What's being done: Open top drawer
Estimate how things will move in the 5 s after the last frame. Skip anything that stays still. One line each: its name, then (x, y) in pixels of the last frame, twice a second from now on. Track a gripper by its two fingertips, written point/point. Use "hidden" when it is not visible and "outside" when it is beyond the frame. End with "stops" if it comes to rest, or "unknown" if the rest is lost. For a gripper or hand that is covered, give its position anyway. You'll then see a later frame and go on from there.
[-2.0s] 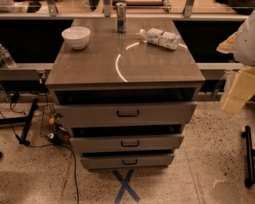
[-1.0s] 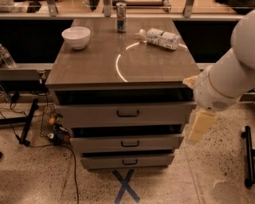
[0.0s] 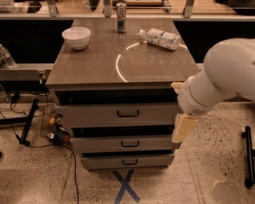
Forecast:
grey top drawer: (126, 108) (126, 108) (126, 108) (126, 109) (126, 110) (126, 112) (126, 115) (126, 119) stops
robot gripper: (175, 143)/(172, 85) (170, 139)/(166, 89) (167, 138)/(163, 93) (167, 132)/(163, 100) (166, 127)/(164, 108) (167, 123)/(165, 114) (168, 124)/(166, 118) (173, 134)/(167, 122) (178, 147)/(165, 119) (184, 161)/(162, 117) (183, 162)/(162, 113)

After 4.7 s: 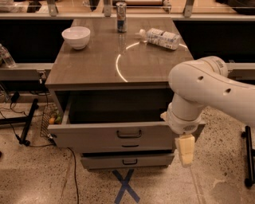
grey top drawer: (126, 120) (126, 120) (126, 120) (127, 120) (127, 124) (127, 128) stops
robot gripper: (186, 166)/(161, 116) (182, 159)/(162, 112) (178, 155)/(163, 114) (176, 150)/(165, 120) (176, 148)/(169, 129) (177, 147)/(174, 136) (179, 145)/(175, 135) (182, 139)/(177, 127) (186, 134)/(173, 92) (177, 123)/(169, 101) (172, 121)/(168, 111)

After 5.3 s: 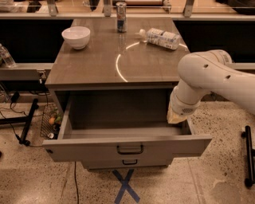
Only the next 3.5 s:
grey top drawer: (127, 127) (127, 129) (127, 133) (128, 136) (128, 138) stops
robot gripper: (171, 123)/(169, 119) (174, 136)/(171, 131) (178, 146)/(174, 141) (181, 151)/(177, 146) (181, 152)/(177, 147) (181, 143)/(178, 138) (183, 117)/(179, 113) (191, 96)/(188, 92)

